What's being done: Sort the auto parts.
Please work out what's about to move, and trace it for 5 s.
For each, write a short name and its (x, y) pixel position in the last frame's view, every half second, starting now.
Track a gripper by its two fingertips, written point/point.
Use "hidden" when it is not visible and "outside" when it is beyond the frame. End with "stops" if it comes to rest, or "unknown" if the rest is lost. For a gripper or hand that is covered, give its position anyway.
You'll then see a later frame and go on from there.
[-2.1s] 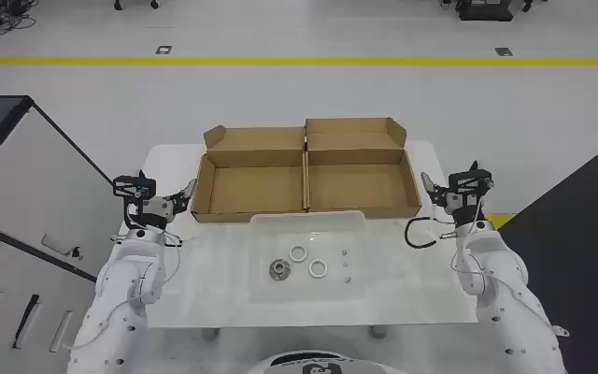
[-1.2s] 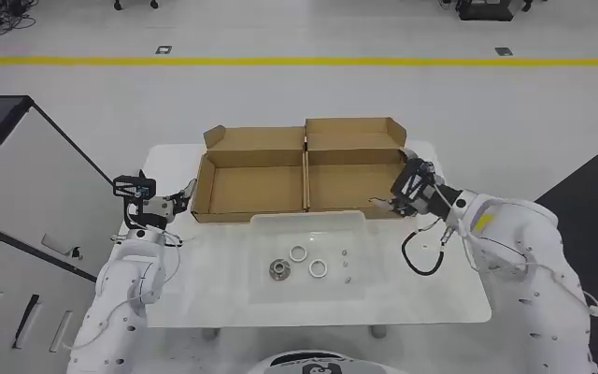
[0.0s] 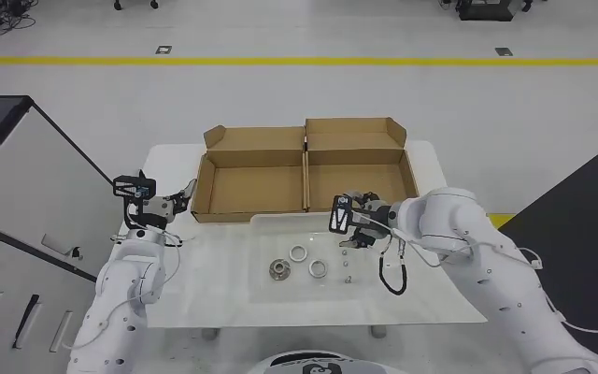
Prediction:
robot's right gripper: (340, 250)/(351, 192) (336, 258)/(343, 198) (351, 282)/(349, 222) (347, 280)/(344, 225) (346, 280)/(343, 226) (343, 273)/(342, 248) (343, 281)/(342, 256) (347, 282)/(346, 261) (347, 286)/(347, 266) (348, 286)/(348, 269) (350, 277)/(350, 276)

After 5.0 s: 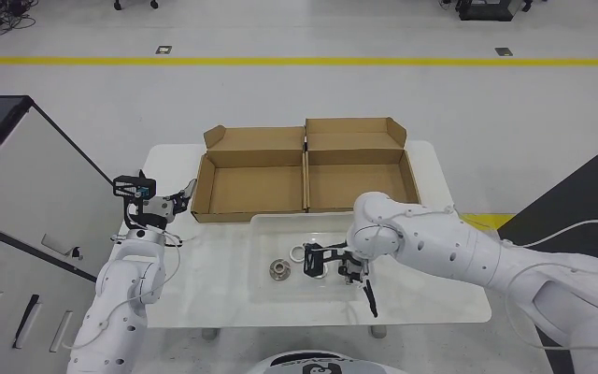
silver hex bolt: (348, 280) (346, 264) (330, 251) (314, 237) (298, 224) (302, 232) (313, 236) (351, 229) (389, 222) (444, 233) (489, 247)
robot's right gripper: (350, 277)/(350, 276) (347, 256)/(347, 255) (315, 237)/(315, 237) (306, 230)/(306, 230) (302, 218)/(302, 217) (315, 228)/(315, 227) (310, 231)/(310, 230) (325, 228)/(324, 227) (385, 206)/(384, 204) (403, 211)/(402, 210) (432, 227)/(431, 226)

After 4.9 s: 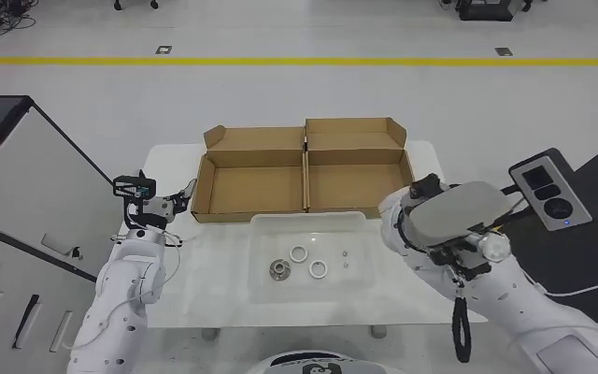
silver hex bolt: (491, 246) (480, 250) (445, 253) (365, 260) (452, 284) (454, 287) (454, 288) (399, 177) (377, 134) (367, 131) (366, 142)
robot's right gripper: (472, 225)/(471, 223) (354, 229)/(353, 228) (459, 229)/(458, 227) (355, 240)/(354, 239) (443, 259)/(442, 257) (443, 258)/(442, 256) (443, 258)/(441, 256) (404, 170)/(404, 169) (385, 131)/(385, 130) (373, 130)/(373, 129) (372, 131)/(372, 130)

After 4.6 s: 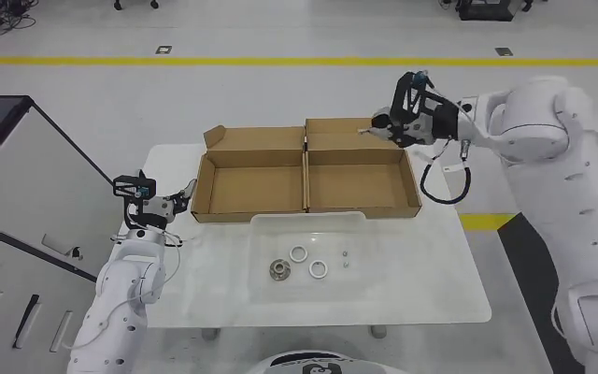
silver hex bolt: (364, 131) (366, 145) (368, 157) (374, 163) (380, 169) (384, 175) (384, 180) (384, 184) (384, 187) hidden (384, 187)
robot's right gripper: (369, 127)/(370, 126) (371, 135)/(371, 134) (368, 154)/(368, 153) (367, 160)/(367, 160) (377, 156)/(377, 155) (385, 170)/(385, 169) (385, 179)/(386, 179) (385, 186)/(385, 186) (376, 196)/(383, 160) (361, 191)/(363, 147) (342, 207)/(345, 156)

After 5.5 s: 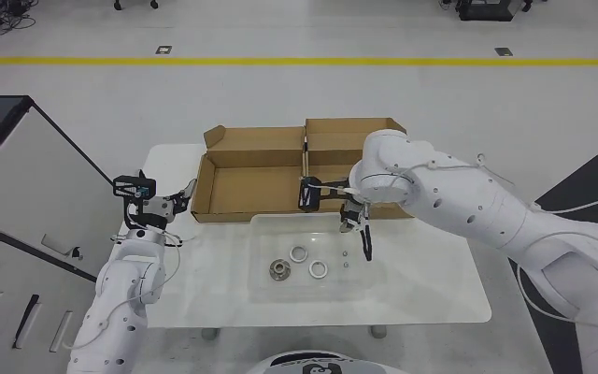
robot's right gripper: (344, 236)/(348, 181) (340, 239)/(344, 184) (337, 269)/(331, 209) (345, 281)/(338, 225) (342, 271)/(341, 244) (340, 272)/(340, 250) (342, 271)/(343, 251) (342, 272)/(343, 252) (343, 272)/(343, 256) stops

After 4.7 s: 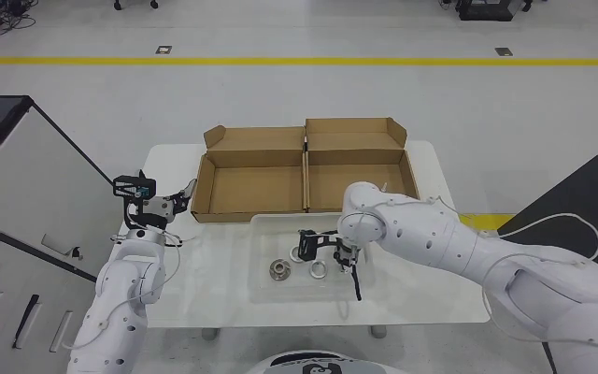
small silver nut: hidden hidden (340, 262) (336, 257) (329, 248) (319, 239) (309, 229) (313, 216) (337, 201) (370, 227) (432, 232)
robot's right gripper: (344, 271)/(345, 257) (347, 268)/(348, 263) (346, 263)/(346, 263) (335, 257)/(335, 257) (334, 249)/(334, 248) (321, 238)/(321, 237) (307, 223)/(306, 222) (308, 214)/(308, 213) (330, 191)/(330, 190) (370, 222)/(369, 220) (369, 222)/(368, 221)

